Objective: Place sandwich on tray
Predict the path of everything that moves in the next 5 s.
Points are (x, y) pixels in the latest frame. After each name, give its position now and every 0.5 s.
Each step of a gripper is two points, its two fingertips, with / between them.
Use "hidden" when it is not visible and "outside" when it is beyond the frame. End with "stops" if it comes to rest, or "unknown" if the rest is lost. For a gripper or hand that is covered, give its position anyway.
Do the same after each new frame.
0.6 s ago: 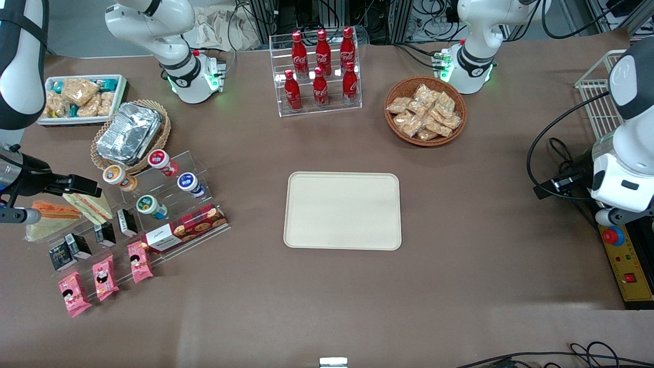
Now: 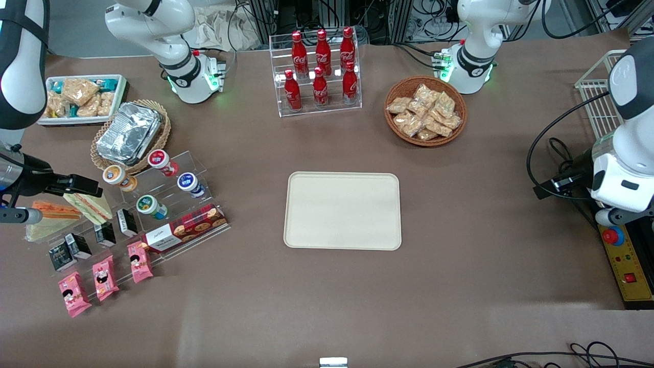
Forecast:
gripper: (66, 192)/(100, 193) (65, 195)/(99, 197) (26, 186)/(55, 197) (34, 194)/(57, 211) (31, 200)/(49, 220) (40, 203)/(55, 225) (41, 207)/(55, 229) (40, 211)/(49, 227) (40, 215)/(46, 225) (18, 223)/(22, 229) (45, 215)/(52, 221)

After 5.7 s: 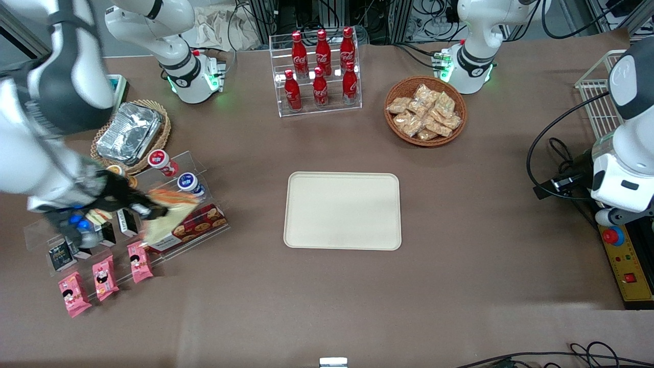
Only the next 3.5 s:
wrapped sandwich with orange filling: (170, 213) (243, 215) (286, 220) (305, 225) (315, 227) stops
gripper: (158, 207)/(165, 213) (249, 201)/(256, 209) (298, 212)/(304, 220) (307, 219)/(313, 227) (314, 219)/(319, 226) (318, 221)/(323, 230) (301, 222)/(315, 242) (226, 229)/(249, 245)

